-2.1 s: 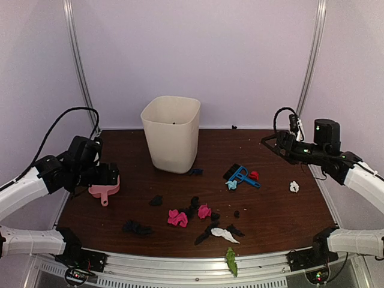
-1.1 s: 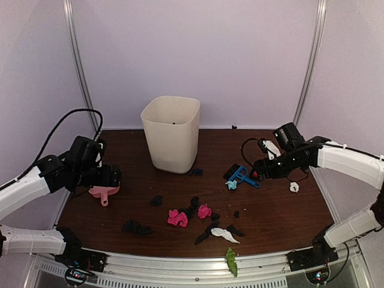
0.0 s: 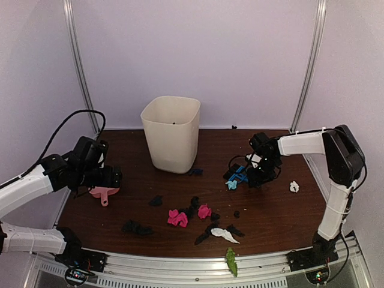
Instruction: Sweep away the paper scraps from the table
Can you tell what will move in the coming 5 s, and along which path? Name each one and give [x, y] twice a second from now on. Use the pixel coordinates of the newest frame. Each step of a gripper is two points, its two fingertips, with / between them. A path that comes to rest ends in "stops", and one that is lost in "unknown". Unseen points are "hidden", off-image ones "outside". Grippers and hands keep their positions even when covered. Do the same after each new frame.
blue hand brush: [240, 175] [241, 174] [242, 173] [240, 171] [238, 166] [240, 146] [237, 131] [230, 121] [217, 118] [210, 125] [211, 117]
robot's left gripper: [99, 175]/[122, 176] [99, 175]/[122, 177] [99, 176]/[122, 178] [99, 175]/[122, 178] [98, 168]/[120, 168] [107, 168]/[125, 165] [119, 167]/[131, 161] [143, 140]/[153, 132] [177, 127]/[189, 118] [188, 121]/[199, 113] [200, 119]/[202, 117]
robot's right gripper: [250, 186]/[259, 184] [251, 187]/[256, 185] [249, 189]/[256, 186] [249, 185]/[252, 184] [246, 179]/[249, 178] [245, 160]/[248, 160] [245, 147]/[248, 146] [239, 142]/[242, 141] [226, 136]/[230, 136] [219, 146]/[223, 145] [220, 142]/[224, 141]

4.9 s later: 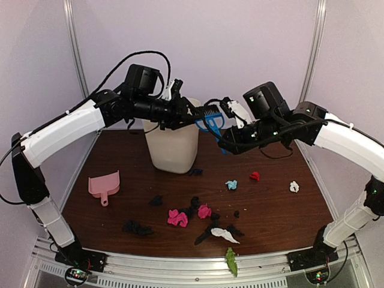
blue hand brush: [212, 123] [209, 99] [207, 76] [209, 50] [212, 46] [218, 49] [221, 53] [222, 55] [221, 57] [220, 58] [221, 68]
robot's left gripper: [197, 121]/[203, 117] [201, 115]/[203, 114] [196, 91]/[198, 89] [192, 54]/[192, 52] [194, 46]/[194, 44] [203, 55]/[203, 53] [208, 60]/[208, 58] [210, 62]/[211, 60] [211, 62]/[211, 60] [207, 65]/[208, 63] [180, 84]/[185, 74]
robot's right gripper: [220, 144]/[223, 143] [217, 141]/[228, 138] [226, 105]/[245, 111] [240, 72]/[244, 89] [244, 54]/[239, 72] [239, 56]/[235, 68] [235, 59]/[234, 68] [235, 61]/[234, 67] [233, 64]/[232, 67] [231, 67]/[231, 68] [230, 80]/[230, 81]

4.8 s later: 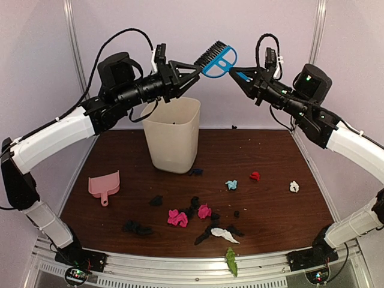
blue hand brush: [221, 61] [222, 80] [223, 100] [225, 106] [229, 110] [234, 113] [233, 116] [233, 116] [231, 118] [220, 132] [195, 166]
pink dustpan: [104, 186] [104, 186] [104, 186] [104, 186] [104, 186] [104, 186] [104, 186] [102, 185] [100, 183] [104, 175] [115, 161]
robot's left gripper: [198, 77]/[200, 69] [140, 99]/[149, 90] [102, 157]/[119, 152] [92, 191]/[113, 188] [92, 205]/[114, 202] [93, 207]/[111, 201] [93, 205]/[109, 199] [95, 205]/[106, 201] [96, 198]/[102, 195] [96, 189]/[102, 188] [103, 174]/[109, 173]
robot's right gripper: [231, 70]/[231, 71] [230, 94]/[231, 94] [232, 105]/[233, 105] [234, 111]/[235, 111] [237, 114]/[238, 114] [242, 117]/[243, 117] [243, 119]/[244, 120] [241, 121]/[242, 122] [240, 121]/[241, 121] [231, 130]/[232, 130] [203, 166]/[204, 166]

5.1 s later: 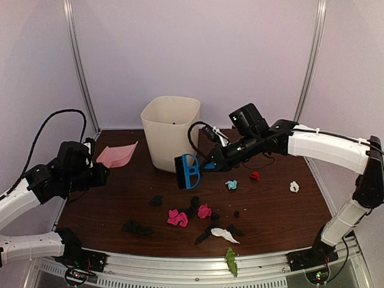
blue hand brush: [191, 170] [145, 206] [132, 233] [177, 227] [201, 210] [194, 201] [184, 217] [201, 212] [224, 192] [243, 175] [244, 166]
pink dustpan: [115, 157] [109, 150] [105, 147] [117, 154] [126, 161] [127, 160] [127, 158] [139, 165] [156, 176] [166, 186] [171, 196]
large pink paper scrap: [178, 218] [178, 218] [178, 218] [184, 212] [205, 199] [222, 191] stops
small pink paper scrap: [205, 211] [205, 211] [205, 211] hidden hidden [236, 192] stops
long black paper scrap: [137, 228] [137, 228] [137, 228] [155, 228] [165, 228] [165, 228] [169, 228] [195, 217] [211, 208] [218, 205] [218, 205]
round black paper scrap: [195, 202] [195, 202] [195, 202] [195, 200] [199, 192] [201, 191] hidden [201, 191] stops
crumpled black paper scrap: [187, 212] [187, 212] [187, 212] hidden hidden [229, 185] [229, 185] hidden [229, 185] stops
small black paper scrap: [215, 217] [215, 217] [215, 217] [215, 217] [220, 215] [230, 212] stops
robot's left gripper: [102, 172]/[108, 171] [97, 170]/[103, 169] [87, 165]/[93, 164] [96, 168]/[102, 168] [111, 176]/[117, 177] [108, 173]/[114, 174] [105, 170]/[111, 171] [117, 175]/[123, 177] [132, 181]/[137, 185] [139, 186]/[144, 192] [148, 193]/[151, 199]
robot's right gripper: [200, 170]/[201, 170] [161, 201]/[162, 201] [128, 235]/[129, 235] [181, 231]/[182, 231] [223, 202]/[224, 202] [205, 196]/[206, 196] [170, 221]/[171, 221] [208, 209]/[209, 209] [231, 190]/[232, 190] [253, 172]/[254, 172] [250, 164]/[251, 165]

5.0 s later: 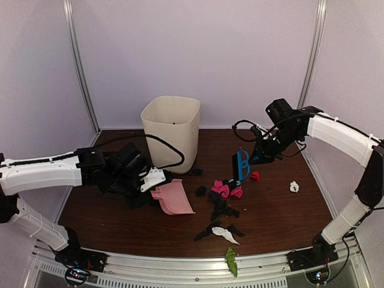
blue hand brush: [244, 165] [244, 166] [225, 176] [222, 169] [220, 169] [219, 182] [209, 187] [200, 188] [199, 184] [203, 180] [211, 176]
pink dustpan: [171, 197] [182, 202] [183, 202] [183, 203] [182, 203] [182, 203] [180, 202] [177, 200] [175, 195] [178, 187] [187, 182]
large pink paper scrap: [221, 189] [221, 189] [203, 196] [196, 204] [192, 210] [192, 210] [186, 209] [179, 207] [177, 202] [179, 195] [188, 190]
small pink paper scrap: [236, 192] [236, 192] [224, 196] [215, 196] [210, 197] [210, 197] [199, 198] [188, 198] [186, 194] [188, 188] [196, 183]
light blue paper scrap: [235, 182] [235, 182] [213, 184] [205, 187] [200, 189] [200, 189] [193, 189] [185, 189] [183, 183] [185, 177] [192, 171]
long black paper scrap: [218, 205] [218, 205] [212, 210] [212, 210] [212, 211] [212, 211] [209, 209] [206, 207] [202, 204] [203, 194] [209, 189]
round black paper scrap: [201, 191] [201, 191] [193, 189] [190, 191] [188, 193] [188, 193] [181, 193] [172, 192] [170, 187] [172, 180] [179, 174]
crumpled black paper scrap: [229, 185] [229, 185] [213, 190] [204, 195] [198, 199] [198, 199] [188, 197] [178, 194] [176, 189] [178, 181] [185, 176]
robot's left gripper: [149, 193]/[152, 200] [158, 200]/[160, 206] [158, 202]/[161, 207] [160, 201]/[162, 207] [158, 203]/[160, 209] [158, 203]/[160, 209] [157, 204]/[159, 210] [156, 202]/[158, 208] [153, 197]/[156, 203] [155, 190]/[158, 196] [164, 186]/[166, 193]
robot's right gripper: [250, 163]/[251, 163] [247, 164]/[249, 164] [228, 174]/[230, 174] [216, 171]/[217, 171] [232, 163]/[234, 163] [227, 177]/[228, 177] [209, 185]/[211, 185] [204, 186]/[206, 186] [205, 180]/[206, 180] [209, 178]/[210, 178] [219, 173]/[220, 173]

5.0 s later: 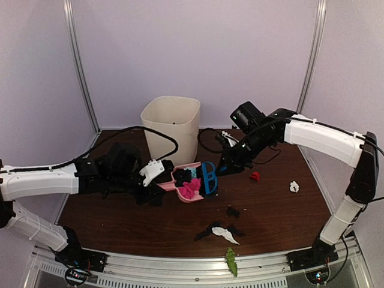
blue hand brush: [210, 177] [225, 162] [249, 141] [260, 130] [263, 130] [263, 136] [262, 139] [262, 138] [262, 138] [264, 137] [265, 136]
pink dustpan: [186, 182] [197, 175] [207, 162] [209, 148] [206, 129] [199, 110] [187, 99] [177, 93] [165, 95] [175, 100] [185, 98]
large pink paper scrap: [187, 190] [199, 182] [208, 170] [210, 155] [206, 135] [201, 112] [188, 96] [177, 89] [163, 91] [171, 109] [179, 122]
small pink paper scrap: [195, 184] [207, 172] [219, 160] [220, 145] [215, 123] [206, 100] [190, 88] [177, 83] [161, 87] hidden hidden
light blue paper scrap: [191, 172] [203, 161] [213, 150] [214, 135] [208, 116] [198, 95] hidden hidden hidden hidden hidden
long black paper scrap: [208, 190] [223, 181] [236, 166] [236, 192] [235, 202] stops
round black paper scrap: [179, 175] [190, 166] [197, 156] [197, 142] [192, 125] [183, 108] [173, 99] [165, 93] [155, 95] [172, 110] [187, 121]
crumpled black paper scrap: [185, 176] [196, 169] [205, 157] [206, 142] [201, 122] [192, 102] [177, 93] [167, 90] hidden hidden [189, 119]
robot's left gripper: [163, 186]/[165, 193] [174, 180]/[177, 186] [180, 171]/[184, 176] [182, 159]/[186, 165] [179, 137]/[184, 142] [173, 124]/[179, 127] [166, 114]/[173, 114] [162, 106]/[168, 103] [155, 109]/[159, 102] [166, 112]/[169, 105] [182, 106]/[183, 98]
robot's right gripper: [217, 174]/[218, 174] [234, 159]/[235, 160] [258, 141]/[259, 141] [268, 130]/[269, 131] [272, 131]/[273, 132] [271, 136]/[272, 137] [269, 139]/[270, 140] [269, 138]/[270, 139] [269, 138]/[270, 139] [271, 137]/[272, 138] [274, 137]/[274, 138]

